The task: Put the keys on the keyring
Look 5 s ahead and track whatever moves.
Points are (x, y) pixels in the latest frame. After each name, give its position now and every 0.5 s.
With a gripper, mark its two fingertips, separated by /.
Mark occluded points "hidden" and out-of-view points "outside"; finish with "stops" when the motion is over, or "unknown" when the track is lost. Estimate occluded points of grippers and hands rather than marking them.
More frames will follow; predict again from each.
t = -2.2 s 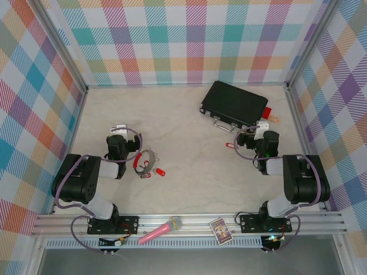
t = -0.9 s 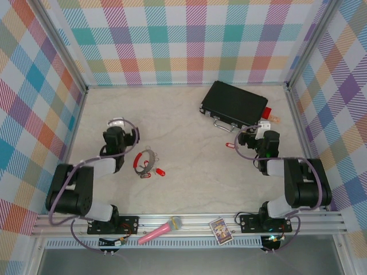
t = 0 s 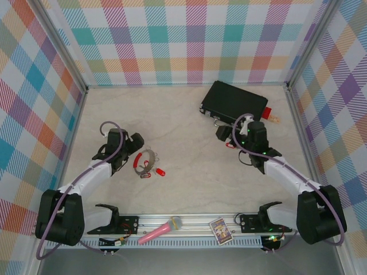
large metal keyring with red tags: (146, 163) (146, 163) (146, 163) (150, 161) (154, 160) (154, 160) (154, 160) (154, 161) (154, 161) (164, 154) (179, 143)
robot's left gripper: (123, 149)/(138, 139) (142, 155)/(154, 150) (143, 158)/(155, 154) (157, 153)/(171, 150) (173, 149)/(186, 148) (164, 152)/(172, 155) (165, 159)/(170, 162) (164, 158)/(167, 161) (165, 159)/(166, 159) (172, 145)/(172, 145) (183, 136)/(183, 136)
robot's right gripper: (220, 129)/(234, 135) (207, 139)/(222, 141) stops

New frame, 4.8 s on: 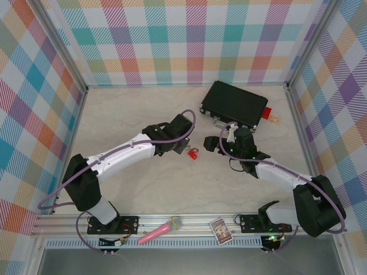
large metal keyring with red tags: (177, 144) (181, 140) (185, 136) (190, 134) (194, 133) (195, 131) (183, 124) (177, 121) (184, 126) (187, 129) (189, 132)
robot's left gripper: (177, 138)/(178, 138) (185, 136)/(186, 136) (183, 131)/(183, 131) (189, 127)/(189, 127) (193, 123)/(193, 123) (194, 121)/(194, 121) (177, 112)/(177, 112) (172, 110)/(172, 110) (183, 119)/(183, 119) (186, 124)/(186, 124) (187, 124)/(187, 124)
robot's right gripper: (205, 141)/(220, 143) (204, 140)/(218, 141) (201, 141)/(214, 140) (205, 136)/(213, 133) (204, 137)/(213, 132) (204, 138)/(214, 131) (204, 137)/(215, 131) (202, 138)/(213, 133) (204, 136)/(216, 131) (202, 135)/(214, 131) (195, 128)/(205, 124)

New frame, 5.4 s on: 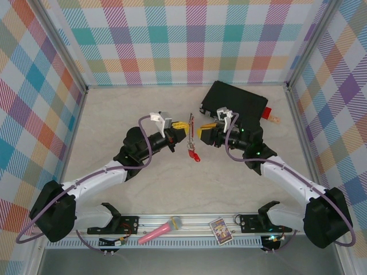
large metal keyring with red tags: (192, 134) (192, 135) (192, 136) (193, 138) (194, 142) (193, 144) (192, 147) (191, 145) (192, 143) (192, 136) (196, 127)
robot's left gripper: (189, 125)/(189, 125) (191, 126)/(191, 126) (192, 129)/(192, 129) (191, 127)/(192, 129) (188, 124)/(191, 128) (188, 137)/(190, 139) (188, 137)/(189, 140) (190, 141)/(190, 141) (191, 137)/(191, 137) (192, 130)/(192, 130) (195, 121)/(195, 121)
robot's right gripper: (197, 131)/(201, 128) (193, 133)/(195, 130) (193, 131)/(193, 129) (193, 130)/(193, 130) (194, 137)/(194, 137) (194, 139)/(194, 139) (193, 141)/(193, 141) (192, 142)/(192, 142) (193, 139)/(195, 134) (197, 135)/(203, 128) (204, 127)/(207, 124)

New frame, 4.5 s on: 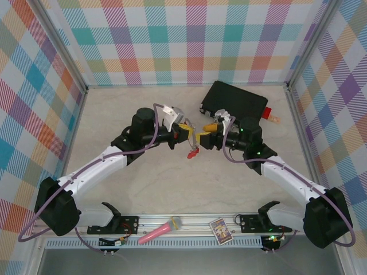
large metal keyring with red tags: (192, 136) (196, 127) (189, 127) (194, 129) (202, 127) (201, 127) (200, 129) (201, 130) (198, 134) (193, 140) (193, 144)
robot's left gripper: (192, 130)/(192, 130) (195, 121)/(195, 121) (200, 116)/(200, 116) (200, 120)/(200, 120) (200, 121)/(200, 121) (200, 120)/(200, 120) (200, 120)/(200, 120) (201, 120)/(201, 120) (200, 119)/(202, 123) (188, 121)/(192, 125) (180, 136)/(184, 141)
robot's right gripper: (197, 135)/(203, 128) (203, 127)/(207, 124) (196, 130)/(199, 125) (198, 128)/(202, 124) (208, 119)/(209, 117) (203, 123)/(204, 121) (202, 123)/(203, 122) (201, 124)/(201, 123) (202, 124)/(202, 124) (197, 132)/(197, 132) (192, 141)/(192, 141)

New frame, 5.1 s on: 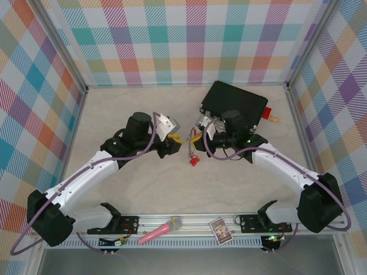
large metal keyring with red tags: (193, 144) (188, 150) (185, 152) (186, 149) (186, 149) (188, 147) (190, 143) (195, 133) stops
robot's left gripper: (179, 138)/(182, 143) (181, 142)/(184, 147) (183, 142)/(185, 147) (185, 145)/(187, 148) (186, 148)/(186, 148) (186, 147)/(186, 147) (191, 136)/(191, 136) (195, 127)/(195, 127) (194, 124)/(194, 124) stops
robot's right gripper: (191, 143)/(191, 143) (188, 146)/(188, 146) (187, 148)/(187, 148) (187, 148)/(187, 148) (188, 148)/(188, 148) (187, 148)/(188, 145) (197, 137)/(201, 132) (198, 135)/(201, 130) (199, 130)/(202, 126) (201, 124)/(202, 120) (200, 124)/(200, 121)

